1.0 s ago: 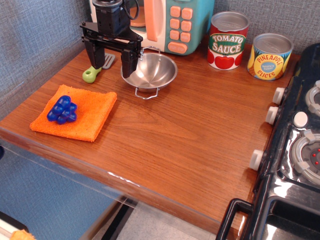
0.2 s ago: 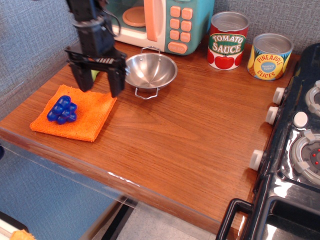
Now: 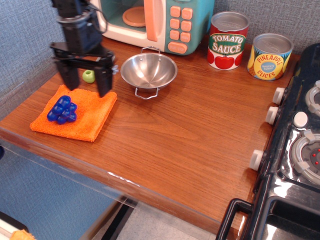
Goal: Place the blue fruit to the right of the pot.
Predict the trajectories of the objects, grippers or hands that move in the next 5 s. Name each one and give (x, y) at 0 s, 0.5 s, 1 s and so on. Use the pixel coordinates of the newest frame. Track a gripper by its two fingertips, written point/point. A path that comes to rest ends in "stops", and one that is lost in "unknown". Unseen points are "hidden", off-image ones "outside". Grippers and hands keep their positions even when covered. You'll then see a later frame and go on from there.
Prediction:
blue toy grapes: (62, 110) (62, 110) (62, 110) (63, 110) (63, 110) (77, 93) (133, 80) (181, 78) (205, 91) (207, 96) (207, 96)
black robot gripper: (73, 89)/(103, 95) (52, 99)/(82, 110) (50, 105)/(81, 115) (53, 106)/(79, 114) (56, 107)/(77, 113) (69, 89)/(91, 95) (125, 76)/(146, 82) (173, 74)/(194, 80) (197, 87)/(218, 94) (193, 88)/(222, 97) (166, 60)/(201, 66)

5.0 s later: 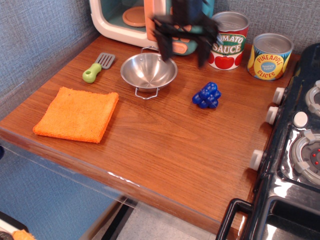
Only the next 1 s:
black robot gripper: (166, 60)/(201, 66) (91, 71)/(124, 78) (66, 74)/(98, 82)

